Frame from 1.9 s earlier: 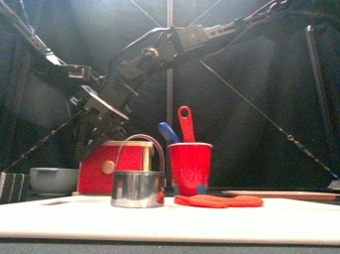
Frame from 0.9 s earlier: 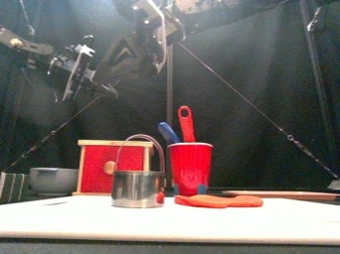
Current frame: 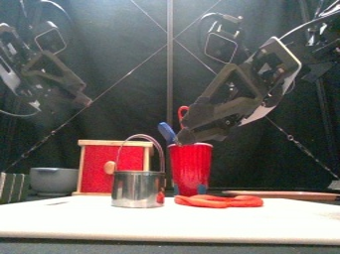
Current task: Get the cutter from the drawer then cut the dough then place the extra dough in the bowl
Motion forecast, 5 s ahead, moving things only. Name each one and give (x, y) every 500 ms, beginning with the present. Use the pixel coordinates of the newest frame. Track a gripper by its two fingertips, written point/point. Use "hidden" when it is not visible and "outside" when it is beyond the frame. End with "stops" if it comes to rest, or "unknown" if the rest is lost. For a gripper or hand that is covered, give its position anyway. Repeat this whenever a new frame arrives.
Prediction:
round metal cutter with handle: (138, 180) (138, 180) (138, 180) (135, 180) (134, 180) (149, 175) (173, 166) (197, 158) (206, 166) (210, 175) (212, 177)
left gripper: (91, 101)/(88, 106) (93, 114)/(89, 119) (93, 117)/(89, 121) stops
right gripper: (177, 142)/(176, 140) (162, 153)/(157, 155) (156, 164)/(152, 162) (152, 170)/(149, 166) (151, 166)/(149, 163) (164, 160)/(162, 156) (185, 152)/(184, 149) (207, 145)/(205, 141) (214, 154)/(212, 151) (218, 159)/(213, 159) (223, 147)/(216, 151)

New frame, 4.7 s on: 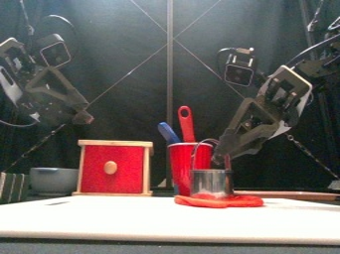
left gripper: (93, 118)/(89, 123) (113, 120)/(109, 125) (161, 142)/(155, 150) (188, 158)/(179, 167) (200, 161)/(189, 169) (201, 165)/(192, 172) (198, 169)/(193, 174) (198, 171)/(193, 175) (200, 172)/(194, 177) (202, 174)/(196, 179) (203, 174)/(197, 179)
right gripper: (219, 157)/(212, 161) (236, 150)/(229, 150) (241, 159)/(237, 158) (233, 162)/(229, 165) (230, 162)/(221, 165) (228, 164)/(220, 165) (225, 167)/(220, 166) (224, 170)/(222, 167) (224, 172)/(222, 170) (226, 174)/(223, 172) (226, 175)/(223, 172)

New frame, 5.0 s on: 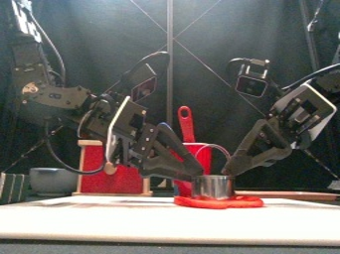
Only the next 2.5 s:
left gripper: (203, 174)/(197, 179) (205, 174)/(197, 179) (206, 174)/(198, 179) (207, 172)/(197, 178) (203, 165)/(192, 172) (193, 167)/(183, 173)
right gripper: (226, 175)/(223, 172) (226, 175)/(222, 172) (226, 174)/(222, 172) (227, 174)/(222, 171) (228, 173)/(223, 171) (221, 157)/(214, 159)

